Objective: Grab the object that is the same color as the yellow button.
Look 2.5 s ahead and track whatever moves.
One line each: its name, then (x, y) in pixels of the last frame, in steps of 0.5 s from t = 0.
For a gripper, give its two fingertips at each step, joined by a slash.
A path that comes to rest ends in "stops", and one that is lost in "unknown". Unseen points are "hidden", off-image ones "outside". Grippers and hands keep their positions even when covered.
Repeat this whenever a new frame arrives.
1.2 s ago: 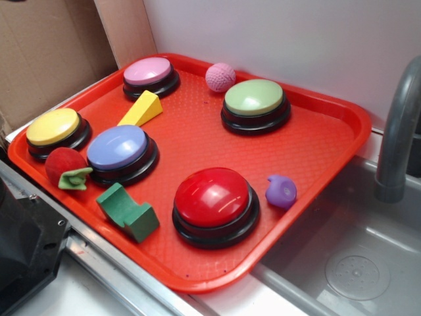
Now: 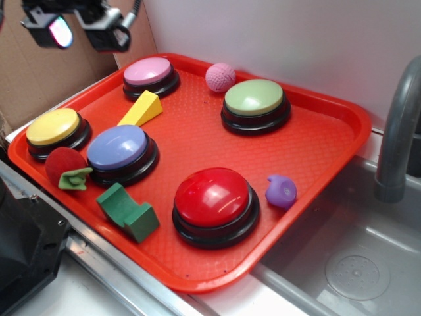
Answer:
yellow wedge block: (141, 110) (141, 110) (141, 110) (139, 111) (126, 95) (121, 58)
robot's right gripper: (64, 50)/(110, 51) (103, 82)/(143, 84) (119, 104)/(156, 106) (126, 111)/(160, 113) (125, 102)/(151, 102) (118, 52)/(147, 54)

